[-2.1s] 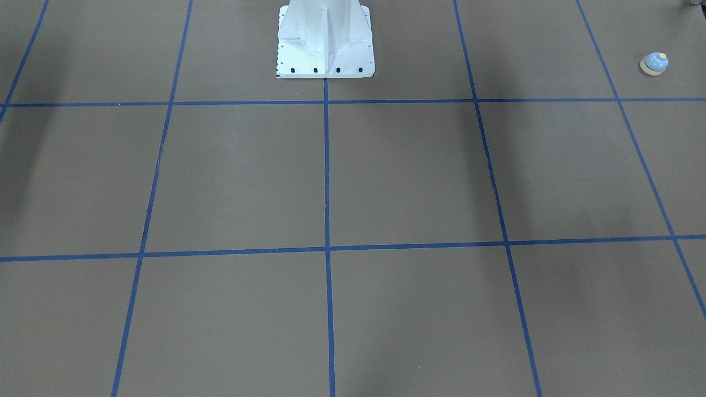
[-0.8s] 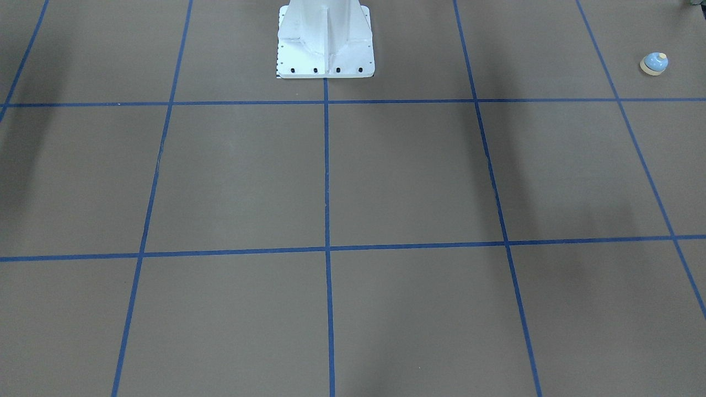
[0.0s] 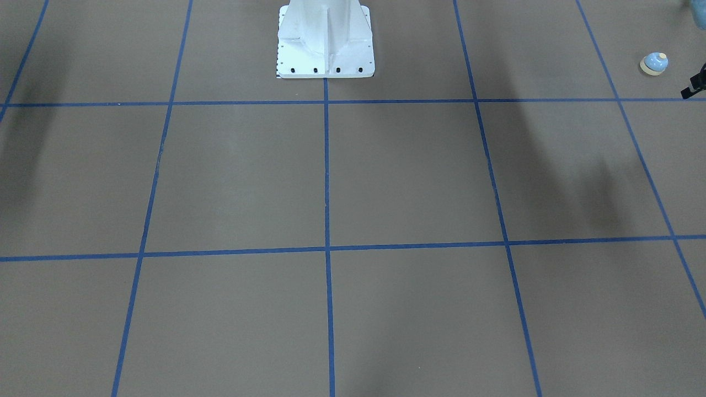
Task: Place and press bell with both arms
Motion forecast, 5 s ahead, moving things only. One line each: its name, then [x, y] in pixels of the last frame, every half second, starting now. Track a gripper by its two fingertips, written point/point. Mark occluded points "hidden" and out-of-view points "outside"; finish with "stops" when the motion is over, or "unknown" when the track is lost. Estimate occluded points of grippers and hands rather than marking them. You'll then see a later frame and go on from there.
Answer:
robot's left gripper: outside/[685, 96] [701, 67]/[674, 74] [690, 55]/[667, 62] [682, 54]/[661, 61] [675, 52]/[657, 58] [671, 52]/[654, 59] [673, 60]/[657, 67] [667, 67]/[648, 72] [665, 61]/[643, 66] stops

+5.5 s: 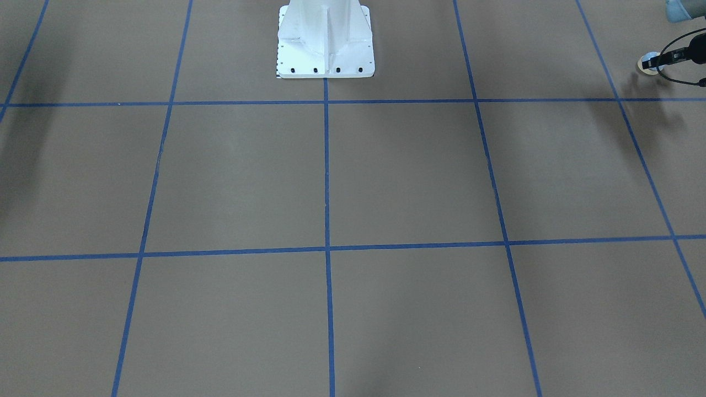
small blue bell: [651, 63] [651, 63] [651, 63] [646, 68] [637, 78] [628, 88] [583, 127] [519, 154] [442, 170] [365, 187] [326, 196]
robot's left gripper: [669, 59]/[645, 64] [668, 59]/[644, 63] [665, 58]/[640, 62] [658, 60]/[641, 63] [647, 65]/[630, 66] [635, 83]/[616, 83] [601, 126]/[581, 127] [498, 158]/[474, 158] [381, 183]/[354, 183] [341, 182]/[314, 183] [339, 185]/[313, 187]

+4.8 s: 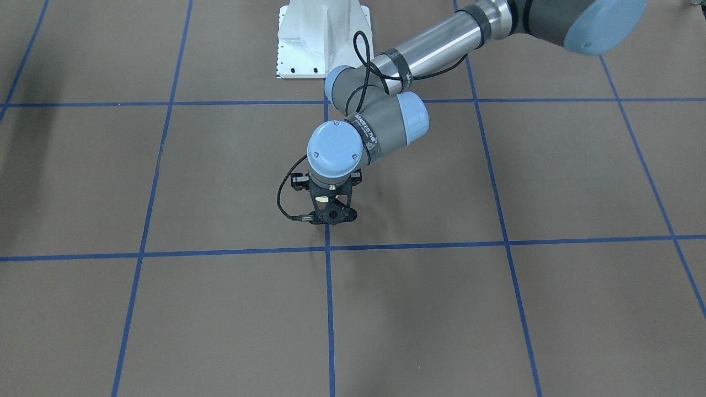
robot's left gripper: [338, 183]/[312, 185] [340, 186]/[314, 188] [345, 186]/[307, 189] [369, 192]/[329, 195] [456, 185]/[419, 184] [499, 178]/[462, 175] [501, 174]/[464, 171] [501, 173]/[464, 170] [500, 173]/[463, 170] [499, 173]/[462, 170] [506, 171]/[469, 167]
robot's right gripper: outside outside outside [65, 187]/[18, 197] [243, 186]/[202, 188] [316, 185]/[298, 184] [330, 191]/[330, 191] [332, 192]/[332, 192] [328, 191]/[328, 191] [327, 185]/[327, 185] [270, 178]/[270, 178]

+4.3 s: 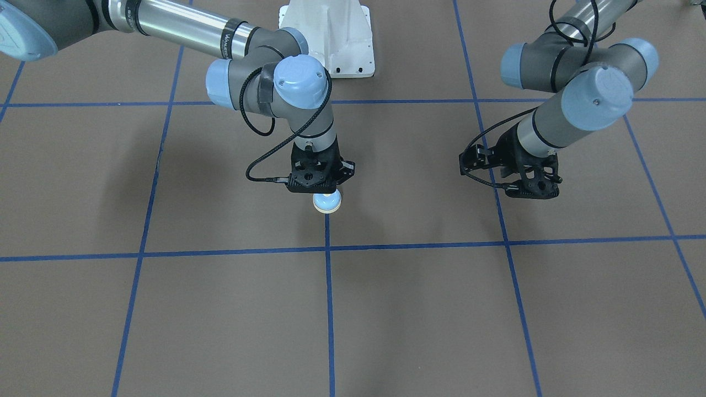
robot's left gripper: [499, 173]/[462, 170] [501, 172]/[464, 169] [542, 163]/[505, 159] [637, 152]/[597, 145] outside/[692, 129] outside stops
robot's right gripper: [329, 187]/[329, 187] [298, 180]/[298, 180] [195, 180]/[190, 180] [52, 178]/[10, 184] outside outside outside outside outside outside outside

